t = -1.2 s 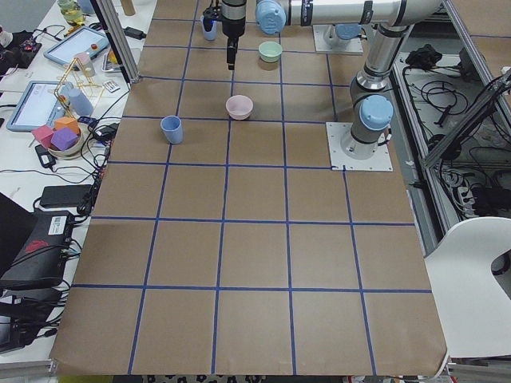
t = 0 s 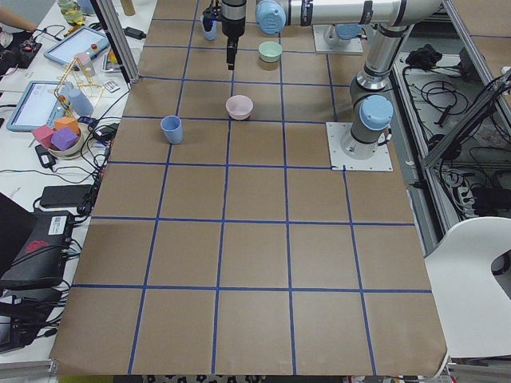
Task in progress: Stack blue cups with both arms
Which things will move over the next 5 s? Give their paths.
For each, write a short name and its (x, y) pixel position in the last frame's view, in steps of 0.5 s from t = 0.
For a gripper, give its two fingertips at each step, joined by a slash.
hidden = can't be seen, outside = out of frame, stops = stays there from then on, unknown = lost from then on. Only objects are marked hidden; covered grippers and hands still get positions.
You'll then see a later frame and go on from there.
blue cup: (172, 129) (172, 129) (172, 129) (172, 129) (172, 129) (172, 128) (187, 101) (202, 77) (215, 75) (228, 72) (229, 72)
blue cup: (208, 27) hidden hidden (208, 27) (208, 27) (208, 27) hidden hidden hidden (205, 14) (211, 24)
right gripper: (231, 69)/(232, 64) (210, 79)/(212, 73) (190, 89)/(192, 83) (174, 113)/(176, 106) (171, 124)/(172, 119) (172, 124)/(173, 119) (187, 95)/(188, 91) (202, 70)/(203, 67) (213, 67)/(214, 64) (225, 65)/(226, 62) (227, 65)/(228, 61)
left gripper: outside outside outside outside outside (209, 8)/(209, 4) (208, 15)/(208, 11) (207, 21)/(207, 18) (206, 15)/(206, 12) (205, 9)/(205, 6) (210, 19)/(210, 16)

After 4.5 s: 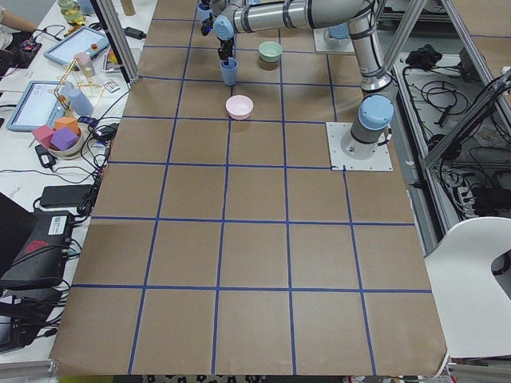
blue cup: (205, 14) (212, 25) (218, 36) (223, 46) (225, 49) (227, 52) (228, 55) (228, 59) stops
left gripper: (204, 9)/(204, 6) (211, 20)/(211, 16) (217, 30)/(217, 27) (222, 39)/(222, 36) (224, 42)/(224, 39) (226, 46)/(226, 42) (225, 45)/(225, 41) (223, 43)/(223, 39) (222, 42)/(222, 37) outside outside

